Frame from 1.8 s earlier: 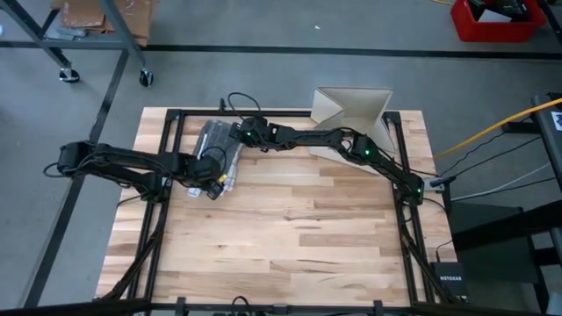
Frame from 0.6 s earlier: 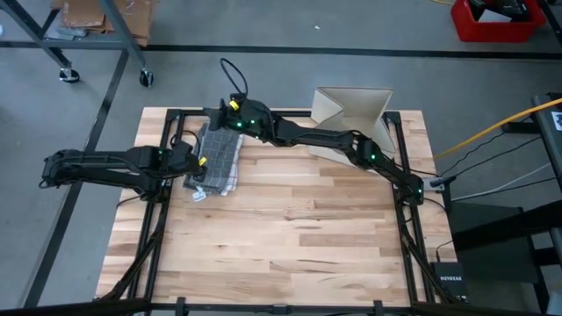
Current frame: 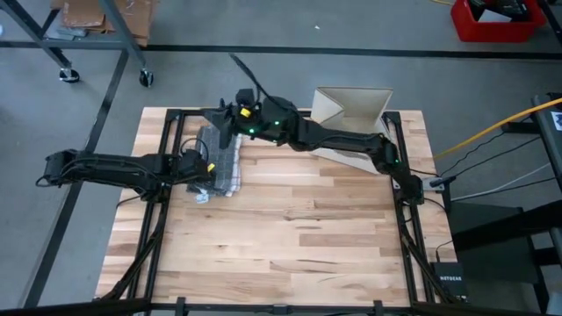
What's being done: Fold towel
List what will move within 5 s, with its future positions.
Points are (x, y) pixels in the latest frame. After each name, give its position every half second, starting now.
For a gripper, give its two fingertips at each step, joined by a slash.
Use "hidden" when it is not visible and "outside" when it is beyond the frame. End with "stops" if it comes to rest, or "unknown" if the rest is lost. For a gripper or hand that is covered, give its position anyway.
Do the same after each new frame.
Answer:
stack of folded gray checked towels: (215, 161) (227, 178) (238, 195) (245, 205) stops
beige fabric storage bin: (351, 130) (351, 130) (351, 130) (351, 130) (351, 130) (351, 130) (349, 131) (337, 135) (331, 137) stops
robot's left gripper: (205, 172)/(205, 172) (222, 198)/(222, 198) (231, 222)/(231, 222) (244, 226)/(244, 226) (252, 224)/(252, 224) (254, 222)/(254, 222) (254, 222)/(254, 222) (253, 222)/(253, 222) (254, 218)/(254, 218) (241, 204)/(241, 204) (227, 200)/(231, 206)
robot's right gripper: (199, 110)/(199, 109) (228, 93)/(228, 92) (267, 81)/(267, 80) (312, 84)/(312, 83) (334, 90)/(335, 89) (350, 100)/(350, 100) (327, 108)/(327, 108) (304, 116)/(305, 116) (290, 100)/(290, 100) (275, 147)/(275, 146) (269, 185)/(273, 180)

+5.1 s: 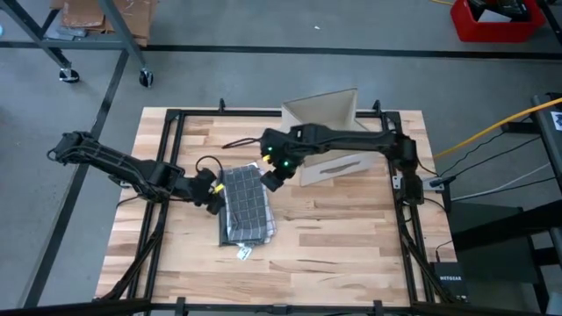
stack of folded gray checked towels: (245, 205) (245, 205) (245, 206) (245, 206) (241, 207) (238, 210) (227, 218) (227, 222) (229, 225) (233, 217) (239, 203)
robot's left gripper: (221, 201)/(227, 205) (211, 201)/(219, 205) (209, 202)/(217, 204) (214, 203)/(222, 204) (212, 203)/(220, 204) (208, 206)/(216, 206) (219, 209)/(227, 209) (221, 214)/(228, 215) (227, 219)/(227, 219) (228, 215)/(229, 215) (233, 201)/(234, 201)
robot's right gripper: (269, 188)/(275, 182) (267, 193)/(275, 188) (261, 194)/(269, 191) (262, 191)/(270, 187) (251, 196)/(259, 193) (250, 199)/(259, 197) (241, 209)/(248, 206) (237, 216)/(243, 214) (233, 215)/(234, 214) (232, 212)/(232, 211) (228, 196)/(228, 196)

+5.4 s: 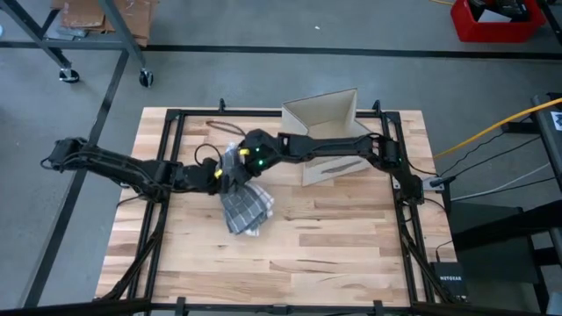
stack of folded gray checked towels: (243, 191) (249, 166) (256, 157) (280, 144) (304, 130) (319, 116) (331, 106) (330, 113) (330, 119) (315, 131) (294, 142)
beige fabric storage bin: (331, 137) (331, 137) (331, 137) (331, 137) (331, 137) (331, 137) (331, 137) (329, 138) (327, 140) (316, 143) (299, 144)
robot's left gripper: (238, 187)/(239, 187) (245, 164)/(246, 164) (249, 155)/(249, 155) (270, 141)/(271, 141) (294, 127)/(295, 127) (311, 114)/(312, 114) (321, 102)/(322, 101) (329, 101)/(329, 101) (322, 112)/(323, 112) (308, 123)/(309, 123) (285, 134)/(287, 135)
robot's right gripper: (230, 181)/(230, 180) (230, 155)/(231, 155) (238, 144)/(238, 143) (259, 130)/(260, 130) (284, 114)/(284, 113) (303, 101)/(304, 100) (318, 91)/(319, 91) (326, 92)/(327, 91) (326, 102)/(327, 102) (319, 114)/(320, 113) (306, 126)/(307, 125)

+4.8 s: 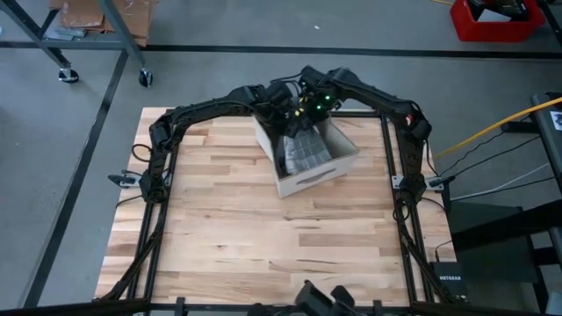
stack of folded gray checked towels: (301, 140) (291, 142) (288, 141) stops
robot's left gripper: (292, 134)/(294, 135) (281, 133)/(283, 135) (277, 129)/(279, 132) (266, 120)/(272, 127) (263, 106)/(270, 113) (242, 114)/(248, 122) (236, 125)/(241, 134) (239, 131)/(243, 140) (238, 127)/(242, 136) (221, 111)/(227, 121) (190, 108)/(197, 117)
robot's right gripper: (312, 124)/(312, 124) (304, 126)/(306, 125) (304, 121)/(307, 119) (312, 120)/(319, 114) (312, 116)/(318, 109) (298, 120)/(304, 114) (285, 124)/(290, 118) (276, 134)/(282, 129) (269, 123)/(273, 120) (268, 99)/(268, 98) (295, 89)/(295, 88)

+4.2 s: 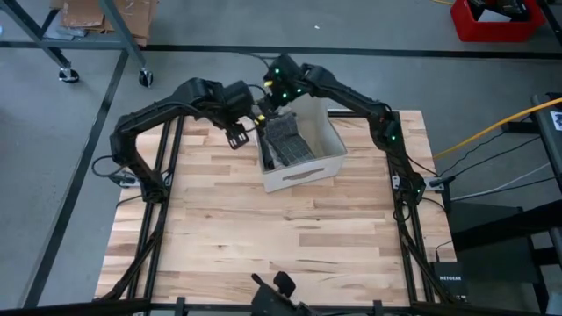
robot's left gripper: (235, 122)/(240, 131) (207, 108)/(213, 117) (187, 117)/(192, 126) (188, 149)/(188, 150) (209, 172)/(209, 172) (221, 187)/(221, 187) (223, 200)/(223, 200) (224, 203)/(224, 203) (225, 202)/(225, 202) (228, 194)/(228, 194) (226, 200)/(225, 200)
robot's right gripper: (262, 108)/(265, 106) (276, 89)/(276, 89) (316, 101)/(316, 100) (363, 122)/(364, 121) (337, 165)/(337, 164) (328, 187)/(328, 186) (330, 193)/(330, 192) (331, 195)/(331, 195) (336, 187)/(336, 186) (341, 189)/(341, 188) (342, 190)/(342, 189)

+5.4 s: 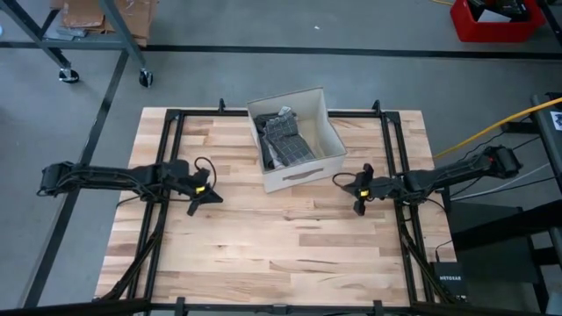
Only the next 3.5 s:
robot's left gripper: (223, 202)/(223, 202) (218, 193)/(218, 193) stops
robot's right gripper: (342, 189)/(342, 188) (342, 183)/(342, 182) (346, 178)/(346, 177) (350, 174)/(350, 173) stops

